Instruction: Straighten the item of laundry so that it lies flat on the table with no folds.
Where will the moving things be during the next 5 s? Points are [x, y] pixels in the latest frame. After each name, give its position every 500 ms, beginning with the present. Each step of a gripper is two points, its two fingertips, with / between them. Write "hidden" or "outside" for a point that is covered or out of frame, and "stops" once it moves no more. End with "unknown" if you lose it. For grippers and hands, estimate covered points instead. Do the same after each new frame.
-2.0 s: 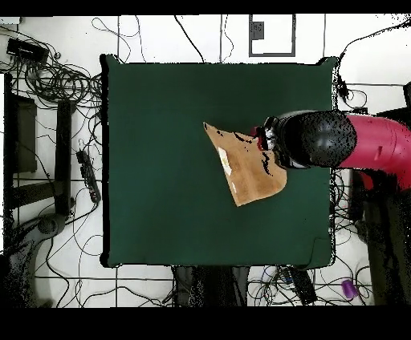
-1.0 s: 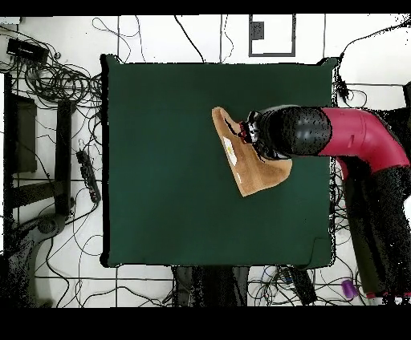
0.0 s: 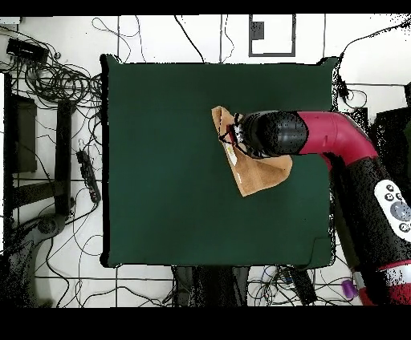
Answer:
tan towel: [248, 154] [248, 153] [250, 148] [252, 143] [255, 139] [257, 137] [258, 136] stops
gripper: [236, 128]/[236, 128] [229, 126]/[229, 126] [231, 114]/[231, 114] [238, 98]/[238, 98] [246, 92]/[246, 92] [256, 85]/[256, 85] [264, 81]/[264, 81] [270, 82]/[275, 80] [267, 83]/[279, 79] [271, 82]/[283, 77] [274, 91]/[287, 85]

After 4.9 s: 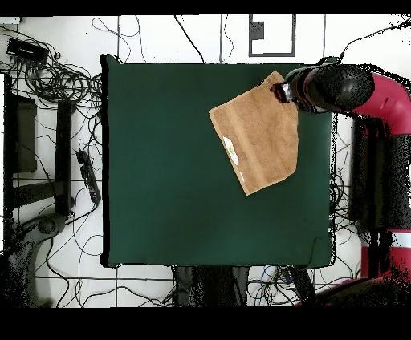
gripper: [274, 89]/[287, 83] [267, 106]/[280, 97] [249, 119]/[263, 111] [242, 131]/[256, 124] [248, 137]/[262, 132] [249, 140]/[264, 136] [242, 144]/[256, 140] [232, 145]/[245, 142] [224, 146]/[237, 142] [223, 142]/[237, 139] [221, 137]/[234, 134]

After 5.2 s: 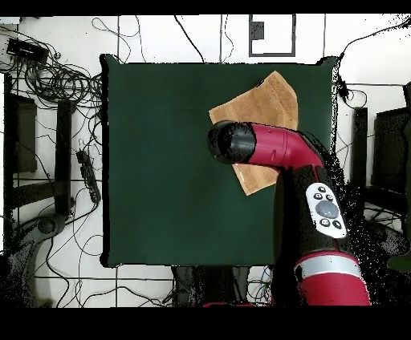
gripper: [220, 136]/[234, 133] [224, 131]/[237, 129] [235, 129]/[249, 127] [244, 116]/[258, 114] [239, 115]/[252, 113] [228, 117]/[241, 115] [221, 114]/[234, 112] [223, 108]/[236, 106] [227, 100]/[241, 98] stops

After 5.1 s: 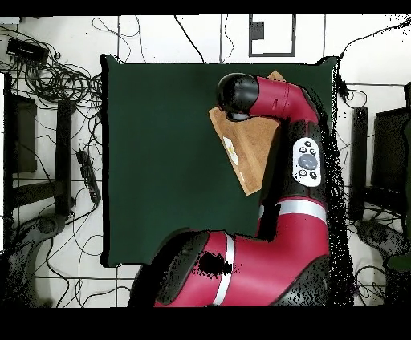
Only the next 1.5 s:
gripper: [230, 102]/[242, 100] [221, 104]/[233, 101] [215, 111]/[228, 109] [215, 115]/[227, 112]

